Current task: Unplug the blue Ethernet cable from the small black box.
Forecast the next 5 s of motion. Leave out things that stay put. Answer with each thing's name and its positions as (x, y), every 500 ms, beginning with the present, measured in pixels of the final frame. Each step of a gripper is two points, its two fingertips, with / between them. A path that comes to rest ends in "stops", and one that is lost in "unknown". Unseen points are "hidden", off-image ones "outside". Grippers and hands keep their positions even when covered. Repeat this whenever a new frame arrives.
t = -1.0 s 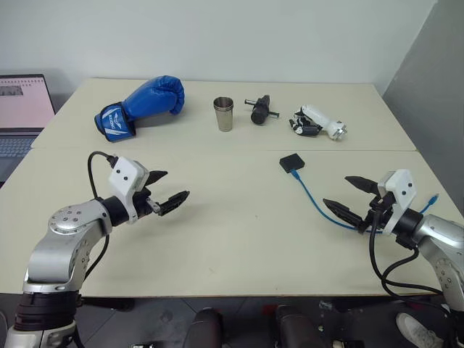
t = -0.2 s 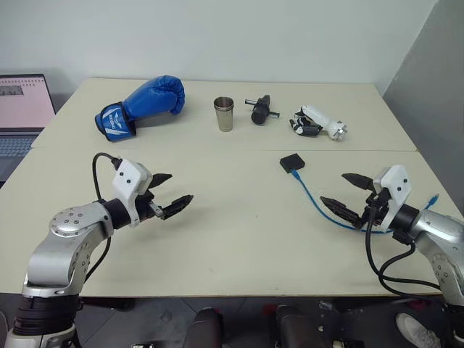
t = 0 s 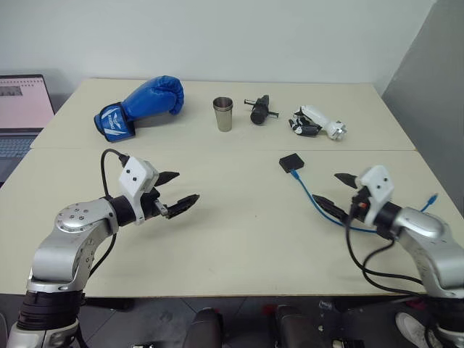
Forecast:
small black box: (292, 163) (292, 163) (292, 164) (267, 174) (228, 188) (216, 190) (214, 189) (216, 196) stops
blue Ethernet cable: (360, 220) (360, 220) (361, 220) (351, 219) (330, 212) (321, 209) (319, 208) (320, 213) stops
left gripper: (180, 174)/(199, 195) (209, 181)/(223, 208) (209, 184)/(222, 211) (208, 184)/(219, 203) (211, 180)/(218, 190) (212, 185)/(217, 191) (213, 185)/(217, 190) (218, 192)/(220, 197) stops
right gripper: (334, 175)/(312, 194) (306, 173)/(284, 185) (303, 171)/(288, 179) (280, 181)/(277, 185) (249, 189)/(248, 195) (238, 189)/(238, 195) (237, 187)/(237, 194) (241, 183)/(241, 203) (243, 185)/(239, 203) (237, 191)/(233, 206) (231, 194)/(226, 209)

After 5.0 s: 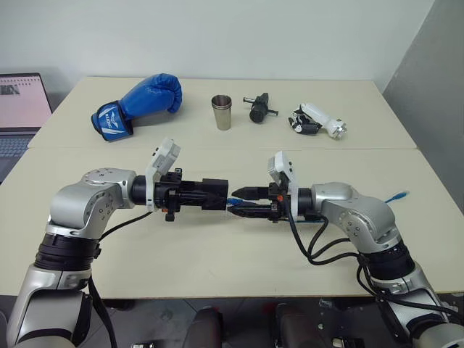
small black box: (215, 194) (215, 194) (215, 194) (215, 196) (202, 198) (207, 195) (203, 185) (174, 168) (168, 178) stops
blue Ethernet cable: (318, 215) (318, 215) (318, 217) (317, 219) (325, 223) (343, 208) (354, 200) stops
left gripper: (218, 193)/(219, 198) (218, 193)/(219, 198) (218, 193)/(219, 198) (218, 194)/(219, 199) (205, 195)/(205, 201) (210, 191)/(211, 197) (206, 182)/(208, 186) (177, 166)/(181, 170) (167, 175)/(179, 182) (157, 178)/(182, 188) (154, 181)/(181, 190)
right gripper: (231, 194)/(226, 209) (230, 195)/(225, 210) (230, 199)/(228, 204) (230, 201)/(228, 205) (255, 202)/(253, 207) (281, 171)/(278, 174) (295, 152)/(281, 164) (260, 173)/(253, 201) (258, 166)/(251, 193) stops

